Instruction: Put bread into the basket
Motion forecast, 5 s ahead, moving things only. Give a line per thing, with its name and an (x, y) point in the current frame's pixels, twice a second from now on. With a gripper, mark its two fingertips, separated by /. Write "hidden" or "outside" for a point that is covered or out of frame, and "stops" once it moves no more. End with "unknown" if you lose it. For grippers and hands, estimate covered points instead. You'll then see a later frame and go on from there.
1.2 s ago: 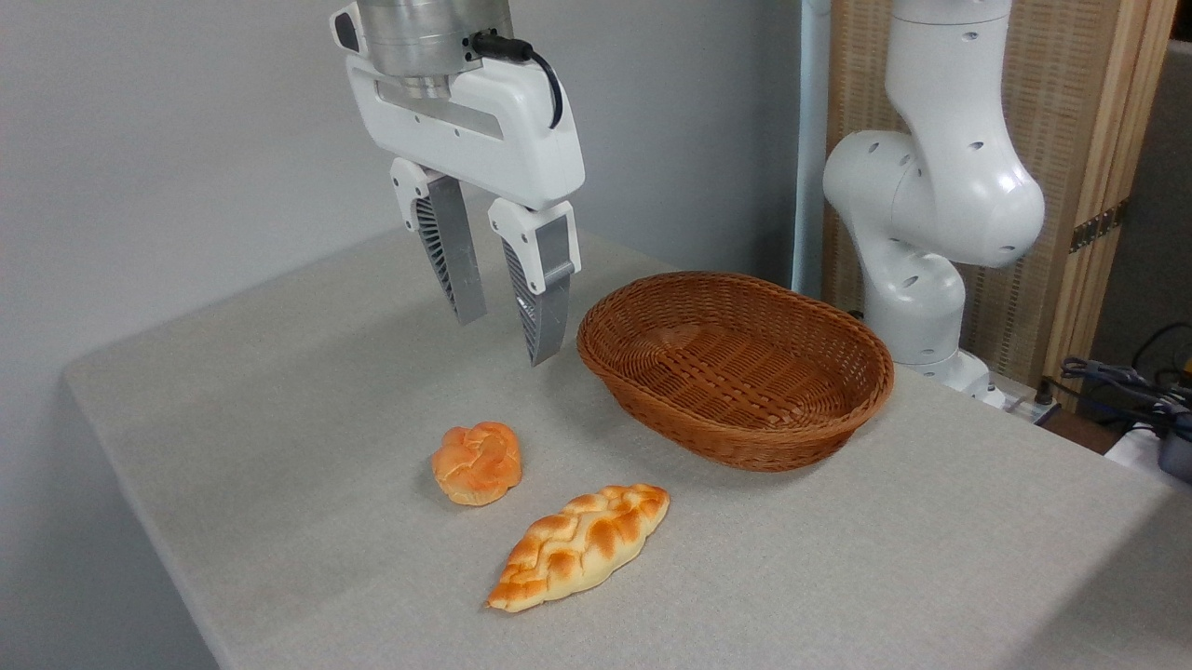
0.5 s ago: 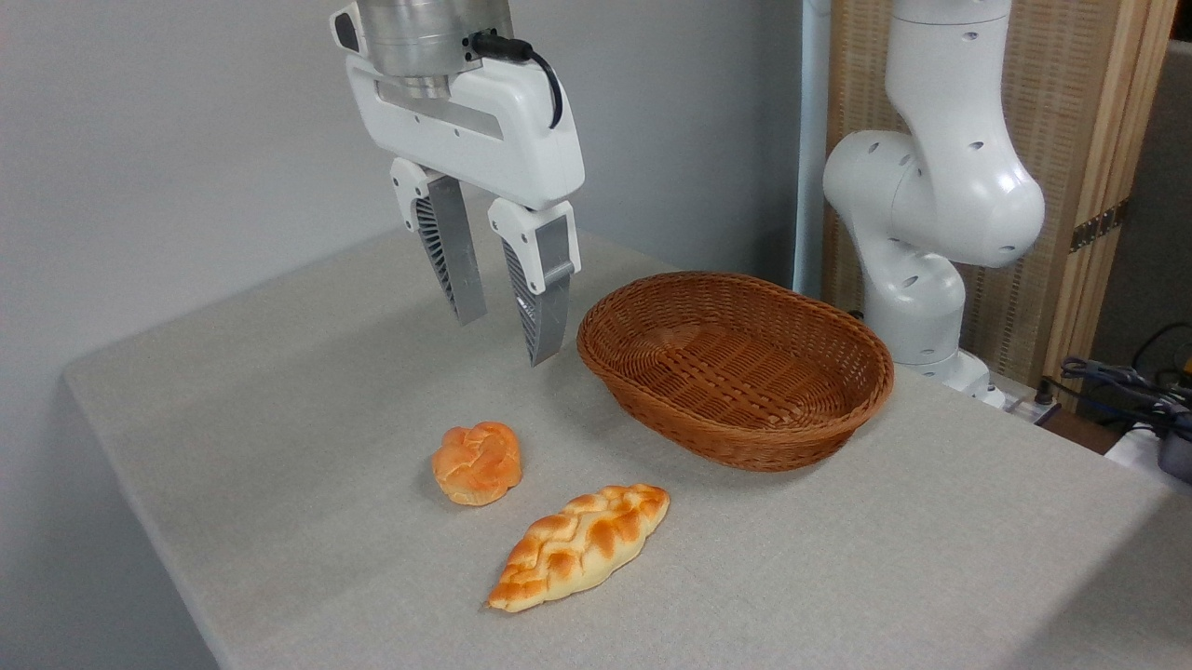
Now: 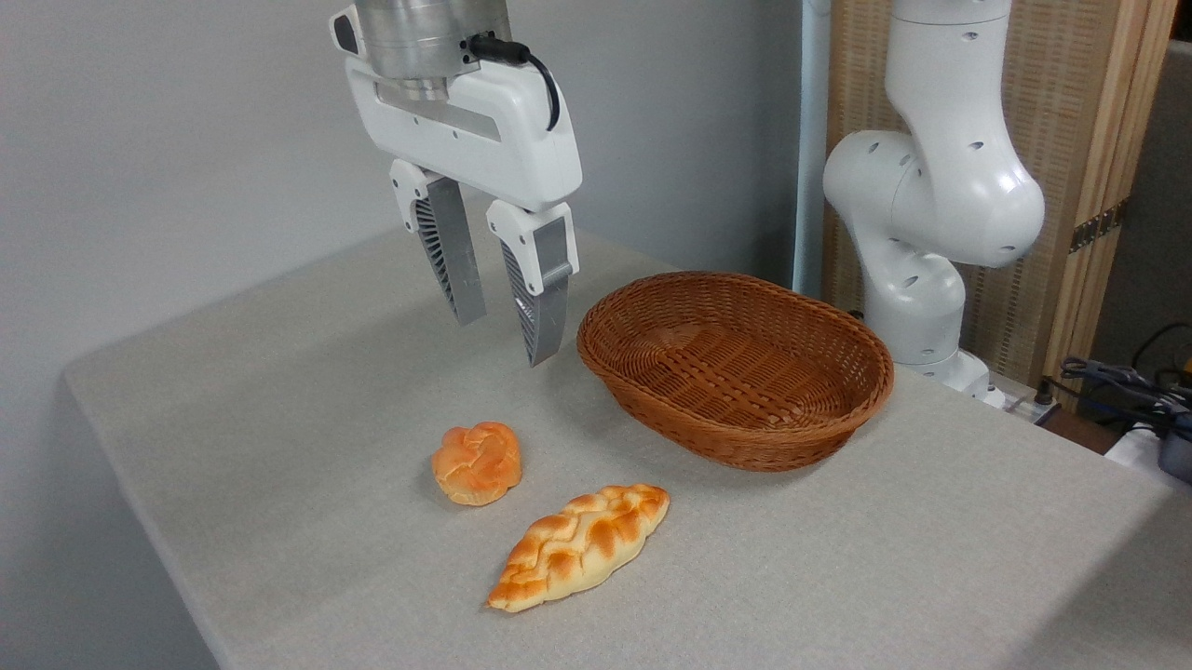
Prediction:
round knotted bread roll: (477, 463) (477, 463) (477, 463) (474, 461) (470, 455) (468, 448) (512, 362) (636, 278) (710, 313) (728, 357) (702, 367)
robot gripper: (473, 320)/(544, 361) (462, 339)/(525, 381) (465, 392)/(507, 437) (464, 429)/(499, 471) (464, 444)/(495, 478) (466, 441)/(490, 466) (512, 358)/(534, 376) (636, 276)/(657, 290) (663, 276)/(689, 297) (639, 276)/(674, 307) (551, 264)/(598, 304)

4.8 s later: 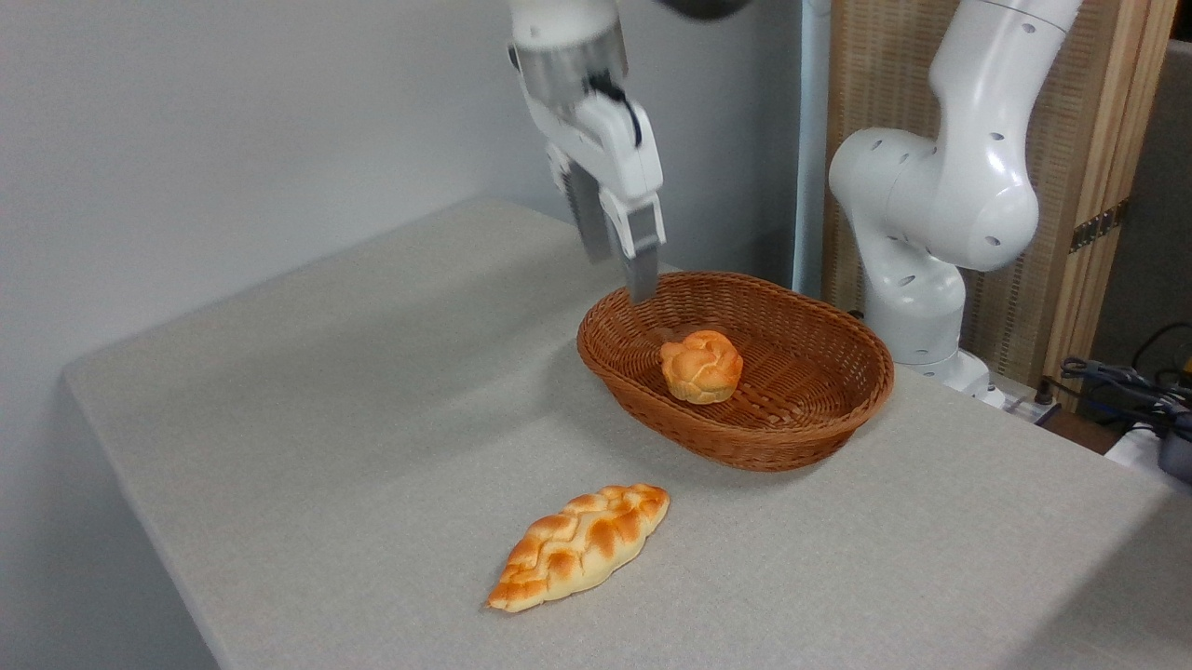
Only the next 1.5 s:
robot gripper: (602, 261)/(644, 298) (475, 268)/(529, 313) (441, 289)/(497, 336) (445, 298)/(505, 341)

